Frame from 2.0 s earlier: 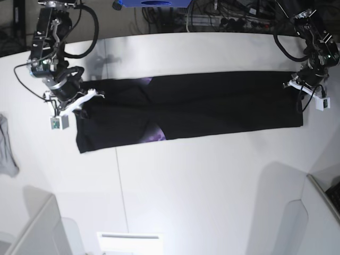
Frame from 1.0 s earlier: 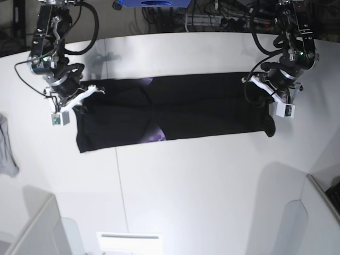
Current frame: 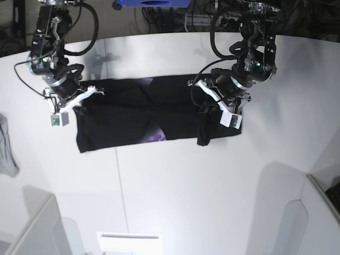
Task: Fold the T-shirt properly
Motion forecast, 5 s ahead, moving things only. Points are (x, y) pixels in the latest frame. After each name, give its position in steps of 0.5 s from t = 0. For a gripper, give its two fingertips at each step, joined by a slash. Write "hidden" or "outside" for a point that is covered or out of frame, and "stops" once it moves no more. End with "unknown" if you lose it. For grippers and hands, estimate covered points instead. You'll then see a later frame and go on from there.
robot's left gripper: (198, 111)/(197, 111) (197, 110)/(195, 110) (188, 107)/(186, 107) (186, 110)/(184, 110) (179, 106)/(177, 106) (177, 107)/(175, 107) (180, 108)/(172, 106) (166, 110)/(150, 104) (185, 123)/(175, 121) (264, 107)/(264, 107) (274, 104)/(273, 104)
robot's right gripper: (87, 118)/(87, 118) (87, 118)/(87, 118) (86, 118)/(86, 118) (86, 118)/(86, 117) (86, 118)/(86, 118) (86, 118)/(86, 118) (86, 118)/(86, 118) (86, 118)/(86, 118) (80, 121)/(76, 121) (95, 138)/(73, 133) (93, 131)/(73, 123)

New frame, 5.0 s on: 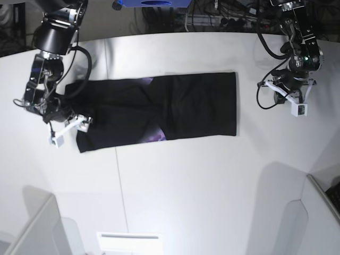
black T-shirt with sun print: (154, 109) (154, 109) (155, 109) (163, 109) (173, 108) (181, 105) (185, 102) (187, 101) stops
robot's left gripper: (274, 104)/(273, 104) (243, 105)/(243, 105) (241, 107)/(241, 107) (229, 111)/(229, 111) (229, 112)/(229, 112) (228, 107)/(228, 107) (221, 105)/(221, 105) (221, 104)/(221, 104) (221, 104)/(221, 104) (222, 102)/(222, 102) (252, 88)/(252, 88)
robot's right gripper: (93, 131)/(73, 123) (98, 126)/(80, 119) (91, 122)/(89, 121) (112, 129)/(109, 129) (136, 127)/(133, 127) (167, 122)/(165, 122) (181, 113)/(179, 113) (198, 108)/(195, 108) (202, 106)/(199, 106) (203, 107)/(200, 107) (212, 106)/(194, 108)

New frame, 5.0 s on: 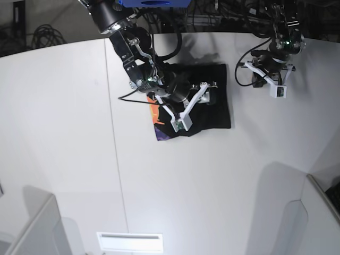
robot's left gripper: (252, 88)/(252, 88) (255, 85)/(255, 85) (268, 86)/(268, 86) (276, 84)/(276, 84) (275, 84)/(275, 84) (276, 84)/(276, 84) (270, 88)/(269, 88) (265, 95)/(245, 96) (237, 99)/(216, 100) (226, 99)/(212, 100) (214, 98)/(211, 97)
robot's right gripper: (212, 106)/(194, 108) (217, 110)/(198, 112) (250, 93)/(232, 102) (205, 127)/(205, 127) (204, 110)/(204, 110) (244, 94)/(243, 94) (205, 111)/(205, 112) (167, 116)/(167, 116) (147, 121)/(147, 121) (147, 121)/(147, 121) (118, 117)/(117, 117)

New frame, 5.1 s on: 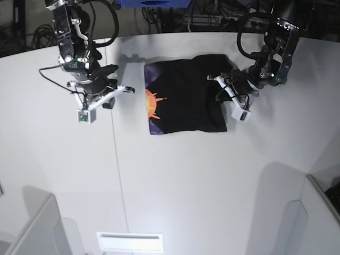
black T-shirt with sun print: (187, 95) (178, 89) (171, 92) (166, 97) (150, 91) (147, 84) stops
robot's left gripper: (213, 99)/(209, 98) (200, 103)/(197, 100) (181, 114)/(181, 109) (159, 115)/(160, 111) (145, 108)/(146, 105) (140, 123)/(143, 101) (145, 154)/(141, 129) (174, 151)/(169, 146) (222, 89)/(222, 89) (235, 9)/(234, 9) outside
robot's right gripper: (111, 112)/(110, 112) (88, 97)/(88, 97) (84, 90)/(84, 90) (84, 88)/(84, 88) (85, 85)/(85, 85) (85, 87)/(84, 87) (85, 87)/(85, 87) (69, 94)/(69, 94) (71, 83)/(71, 83) (104, 22)/(104, 22) outside

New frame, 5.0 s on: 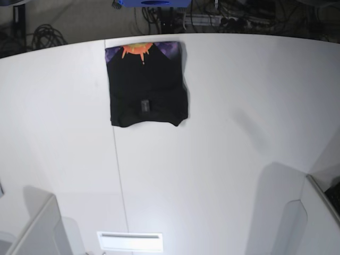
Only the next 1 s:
robot's left gripper: outside (213, 6)/(213, 6) (213, 15)/(212, 15)

